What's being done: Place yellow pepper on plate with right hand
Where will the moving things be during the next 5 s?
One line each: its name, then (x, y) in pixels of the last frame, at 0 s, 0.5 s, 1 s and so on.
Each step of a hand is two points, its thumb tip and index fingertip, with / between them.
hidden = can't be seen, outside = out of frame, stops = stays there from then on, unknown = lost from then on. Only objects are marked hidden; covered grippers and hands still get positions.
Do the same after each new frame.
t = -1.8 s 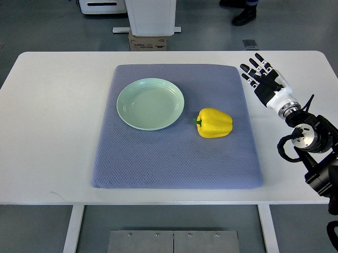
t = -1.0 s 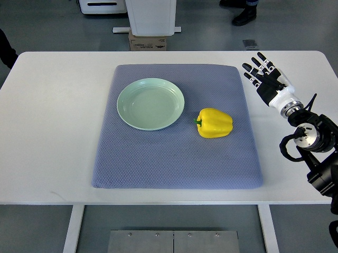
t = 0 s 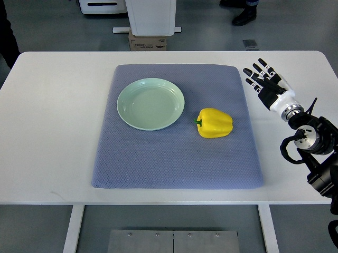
right robot hand: (244, 70)/(259, 59) (248, 66)/(262, 57) (245, 67)/(260, 55) (241, 68)/(257, 53) (238, 75)/(247, 52) (234, 87)/(234, 54) (231, 99)/(221, 55) (224, 118)/(204, 72) (219, 129)/(196, 88) (218, 135)/(196, 99) (219, 139)/(197, 107)

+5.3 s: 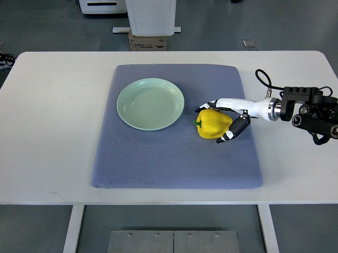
yellow bell pepper: (214, 124) (215, 122) (210, 109) (183, 101) (155, 104) (157, 103) (160, 101) (163, 101) (164, 106) stops
right robot hand: (217, 142)/(195, 111) (213, 135)/(198, 111) (207, 122)/(194, 97) (180, 114)/(168, 89) (150, 117)/(139, 92) (151, 115)/(142, 90) (153, 113)/(146, 88) (156, 112)/(150, 85) (158, 117)/(151, 75) (150, 105)/(150, 64) (181, 76)/(194, 42)

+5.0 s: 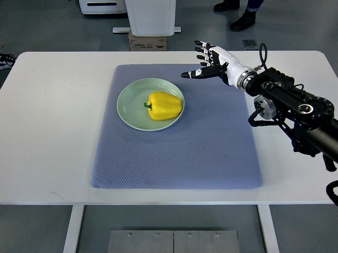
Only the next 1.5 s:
right robot hand: (181, 75)/(194, 42) (201, 71)/(217, 44) (220, 66)/(239, 46) (232, 64)/(253, 48)

